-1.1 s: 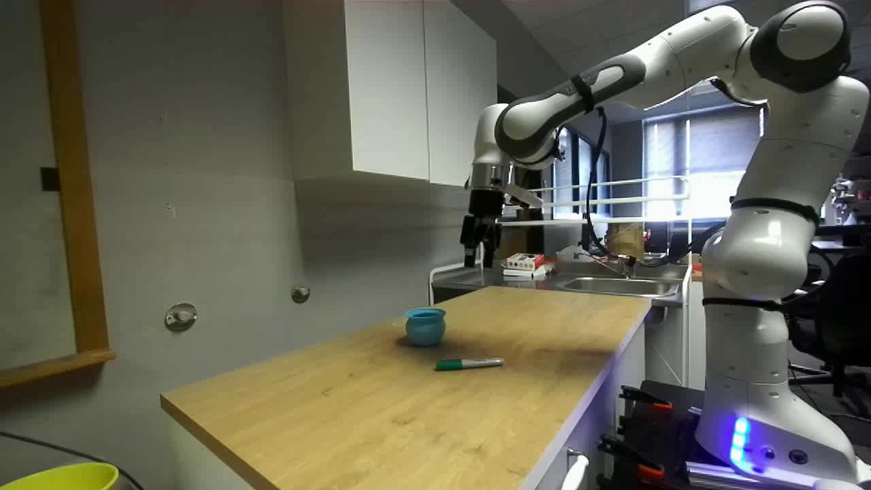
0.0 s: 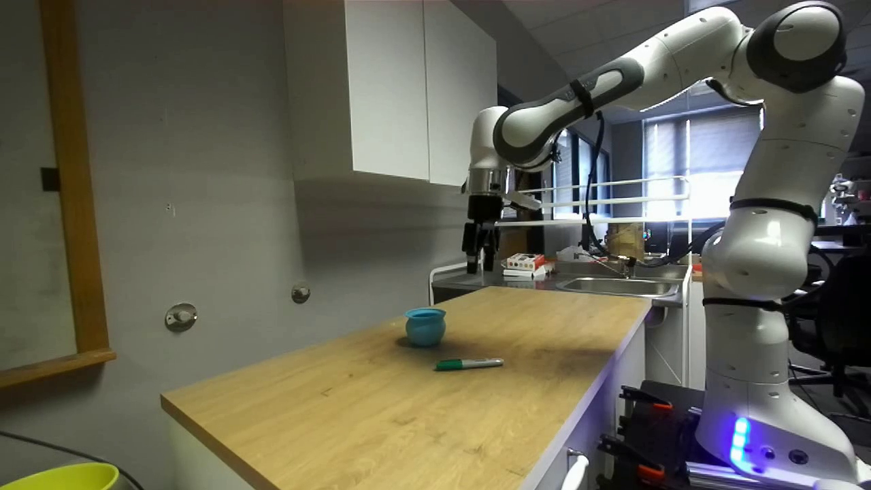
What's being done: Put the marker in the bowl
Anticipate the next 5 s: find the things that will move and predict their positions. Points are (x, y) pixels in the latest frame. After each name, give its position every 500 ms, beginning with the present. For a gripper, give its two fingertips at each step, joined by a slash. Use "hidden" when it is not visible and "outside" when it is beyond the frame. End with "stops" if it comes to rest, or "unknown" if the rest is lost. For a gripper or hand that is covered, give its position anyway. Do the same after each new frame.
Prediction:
green-capped marker: (468, 363) (468, 363) (468, 363) (468, 363) (469, 363) (466, 358) (453, 340) (434, 300) (427, 273) (423, 274) (417, 294)
gripper: (487, 269)/(472, 272) (479, 297)/(471, 310) (466, 326)/(463, 340) (467, 343)/(467, 356) (470, 354)/(471, 363) (470, 357)/(470, 361) (453, 338)/(452, 341) (437, 298)/(434, 301) (429, 267)/(424, 270) (427, 270)/(421, 273) (419, 291)/(412, 294)

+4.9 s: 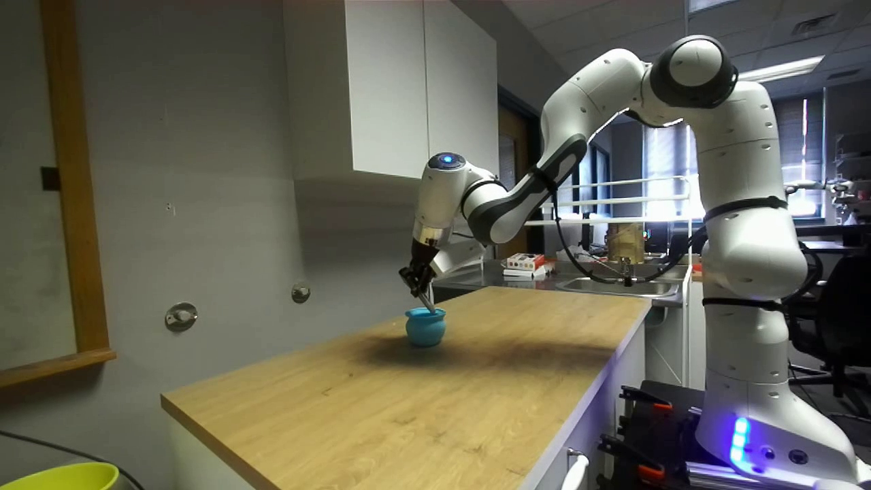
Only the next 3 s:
green-capped marker: (418, 291) (413, 300) (413, 304) (416, 311) (418, 314) stops
gripper: (422, 287)/(415, 290) (415, 296)/(408, 299) (415, 297)/(408, 300) (417, 305)/(411, 308) (421, 302)/(406, 310) (426, 296)/(400, 309) (424, 294)/(397, 306)

